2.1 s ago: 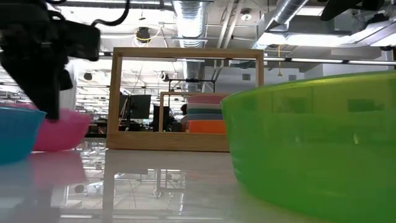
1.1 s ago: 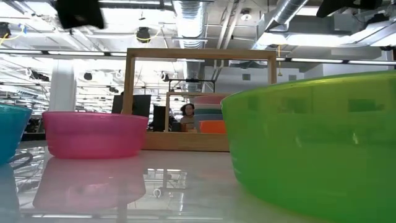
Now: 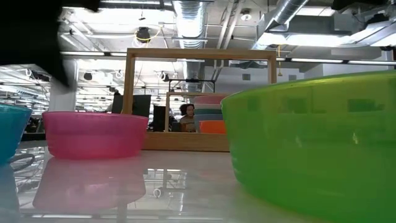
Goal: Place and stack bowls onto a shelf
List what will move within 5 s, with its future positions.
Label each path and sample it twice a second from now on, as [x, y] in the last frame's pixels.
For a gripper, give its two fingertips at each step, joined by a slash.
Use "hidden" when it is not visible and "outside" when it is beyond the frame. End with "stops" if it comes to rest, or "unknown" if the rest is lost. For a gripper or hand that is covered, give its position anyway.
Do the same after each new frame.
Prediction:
green translucent bowl: [328, 147] [328, 147] [328, 147] [328, 147] [328, 147] [328, 147] [328, 147] [328, 147] [338, 146] [376, 147] [394, 147]
pink translucent bowl: [95, 135] [95, 135] [95, 135] [95, 135] [95, 135] [113, 136] [171, 139] [187, 139] [193, 140] hidden hidden
blue translucent bowl: [2, 134] [2, 134] [2, 134] [45, 139] [71, 142] [71, 142] [71, 140] [71, 139] [96, 110] [253, 123] [328, 133]
robot's left gripper: [75, 90]/[75, 90] [58, 72]/[58, 72] outside [118, 108]/[118, 108] [84, 74]/[84, 74] [70, 126]/[70, 126] [169, 96]/[169, 96] [79, 50]/[79, 50] outside [234, 126]/[234, 126] [287, 49]/[287, 49]
robot's right gripper: outside/[333, 15] outside/[332, 15] outside/[328, 15] outside/[330, 15] outside/[327, 16] [320, 0]/[320, 18] [321, 1]/[320, 18] [315, 1]/[316, 19] [318, 3]/[317, 21] [336, 0]/[330, 20] [391, 24]/[381, 38]

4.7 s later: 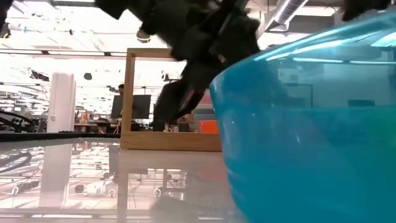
green translucent bowl: [394, 147] [394, 147] [394, 147] [394, 147] [388, 105] [352, 40] [282, 39] [247, 54] [236, 80] [225, 107] [225, 108]
blue translucent bowl: [328, 133] [328, 133] [328, 133] [328, 133] [325, 131] [321, 129] stops
robot's left gripper: [286, 103]/[286, 103] outside outside outside outside outside outside outside outside outside outside
robot's right gripper: [349, 8]/[343, 26] outside outside/[390, 99] outside outside [379, 7]/[379, 8] [288, 36]/[289, 36] [257, 82]/[257, 82] [248, 107]/[248, 108] [249, 116]/[249, 116] [249, 116]/[249, 116]

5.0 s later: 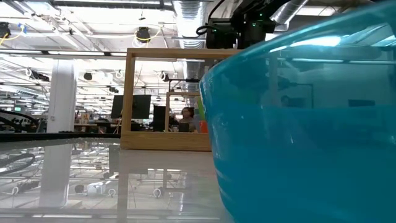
green translucent bowl: [225, 108] [226, 111] [228, 123] stops
pink translucent bowl: hidden hidden hidden hidden hidden hidden hidden hidden hidden [283, 11] [242, 34]
robot's right gripper: [249, 116]/[249, 116] [249, 119]/[250, 119] [246, 119]/[253, 120] [242, 99]/[256, 103] [300, 52]/[313, 55] [329, 53]/[353, 65] [304, 113]/[333, 121] [327, 151]/[340, 152] [332, 110]/[333, 110] outside [255, 56]/[256, 56]

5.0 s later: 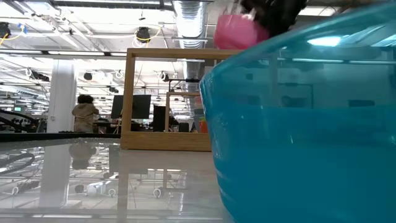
pink translucent bowl: [242, 34] [238, 85] [227, 108] [229, 122] stops
blue translucent bowl: [321, 129] [321, 129] [321, 129] [321, 129] [321, 129] [321, 129] [321, 129] [329, 86] [337, 43] [265, 1] [244, 47]
robot's right gripper: [255, 56]/[256, 56] [250, 104]/[250, 104] [247, 122]/[248, 122] [243, 117]/[255, 121] [256, 40]/[267, 52] outside/[335, 23] [351, 77]/[367, 103] [372, 141]/[384, 157] [394, 96]/[394, 97] [282, 9]/[282, 10] [259, 65]/[259, 65]

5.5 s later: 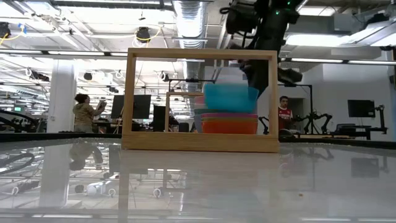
blue translucent bowl: [231, 98] [230, 108] [230, 118] stops
robot's left gripper: outside outside outside outside outside outside outside outside [68, 47]/[55, 29] [7, 18]/outside outside
robot's right gripper: [252, 102]/[253, 102] [252, 107]/[253, 108] [247, 100]/[256, 103] [251, 30]/[258, 39] outside outside outside outside/[339, 0] [350, 10]/[333, 22] [347, 36]/[331, 45] [348, 44]/[332, 52]

